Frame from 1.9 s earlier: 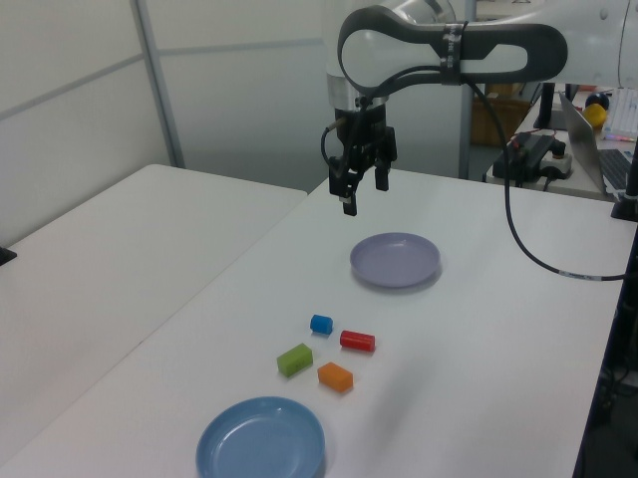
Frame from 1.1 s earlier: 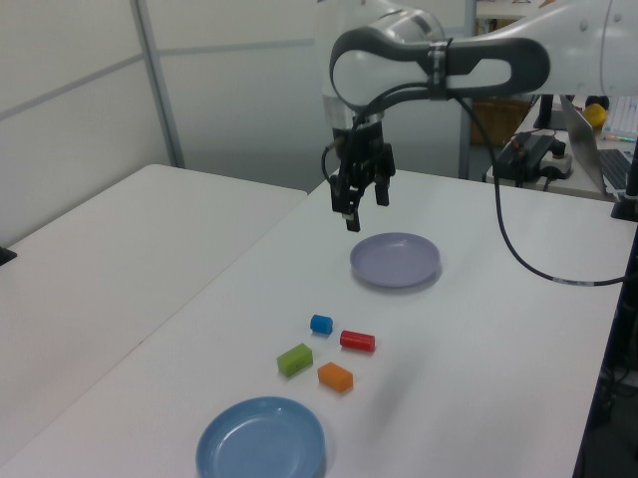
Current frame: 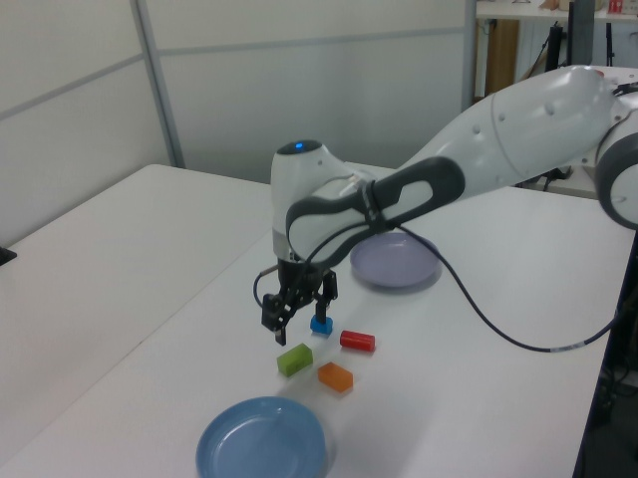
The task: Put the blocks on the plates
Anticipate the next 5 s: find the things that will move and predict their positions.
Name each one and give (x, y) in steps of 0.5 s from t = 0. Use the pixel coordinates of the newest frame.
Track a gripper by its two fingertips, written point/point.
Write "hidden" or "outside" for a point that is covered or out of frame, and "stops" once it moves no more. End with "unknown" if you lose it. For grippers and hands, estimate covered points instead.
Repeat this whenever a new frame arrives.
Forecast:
green rectangular block: (295, 360) (295, 360) (295, 360) (290, 359) (278, 369) (269, 420) (272, 427) stops
gripper: (320, 322)/(283, 341) (318, 340)/(282, 361) (310, 360)/(282, 377) (304, 354)/(279, 369) (293, 365)/(268, 385) (279, 419)/(260, 449) (278, 399)/(255, 440) (307, 335)/(279, 369) (358, 340)/(329, 368) (356, 356)/(328, 382) (348, 374)/(332, 388)

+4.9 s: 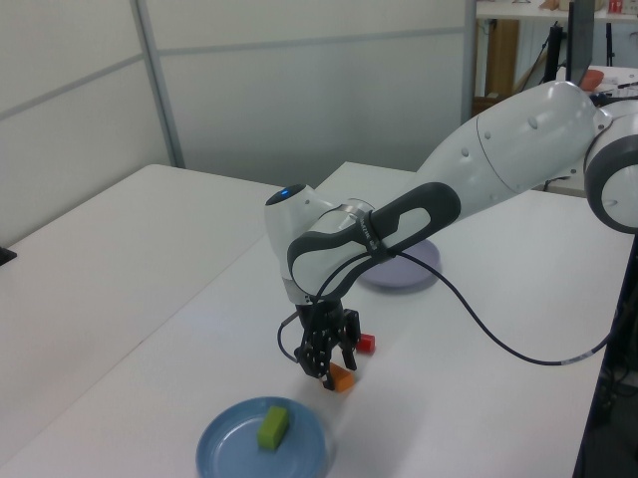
green rectangular block: (273, 427) (273, 427) (273, 427) (260, 425) stops
orange rectangular block: (335, 377) (332, 372) (304, 393) (287, 420) (286, 429) stops
short blue cylinder: hidden hidden (321, 325) hidden hidden (321, 325) (321, 325) (321, 325) (324, 323) (336, 268) (380, 260)
gripper: (352, 369)/(331, 388) (342, 372)/(330, 382) (315, 389)/(304, 402) (296, 419)/(287, 434) (295, 391)/(275, 423) (334, 288)/(303, 314) (329, 297)/(300, 320) (330, 305)/(311, 332) (331, 317)/(320, 332) (341, 271)/(331, 281) (403, 247)/(396, 256)

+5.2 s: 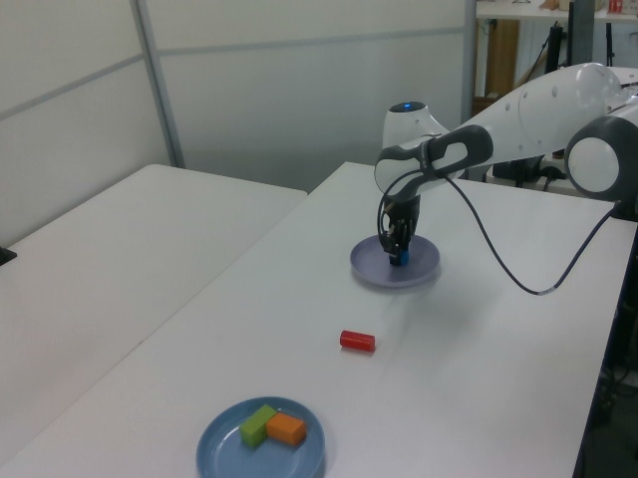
red cylinder: (358, 342) (358, 342) (358, 342) (358, 342) (358, 342) (357, 343) (367, 312) (385, 263) (387, 257) (378, 270) (379, 270)
gripper: (404, 255)/(397, 263) (396, 251)/(384, 264) (396, 255)/(378, 273) (384, 296)/(370, 319) (371, 322)/(361, 345) (366, 340)/(360, 352) (370, 318)/(364, 328) (404, 254)/(397, 262) (397, 256)/(389, 263) (397, 240)/(377, 258) (391, 239)/(357, 259)

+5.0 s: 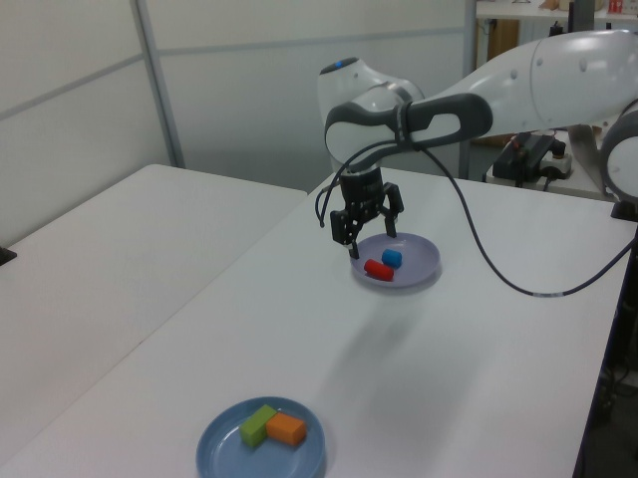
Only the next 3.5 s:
gripper: (391, 237)/(357, 257) (389, 215)/(355, 239) (385, 196)/(357, 224) (385, 191)/(358, 218) (389, 178)/(361, 204) (391, 175)/(363, 201) stops

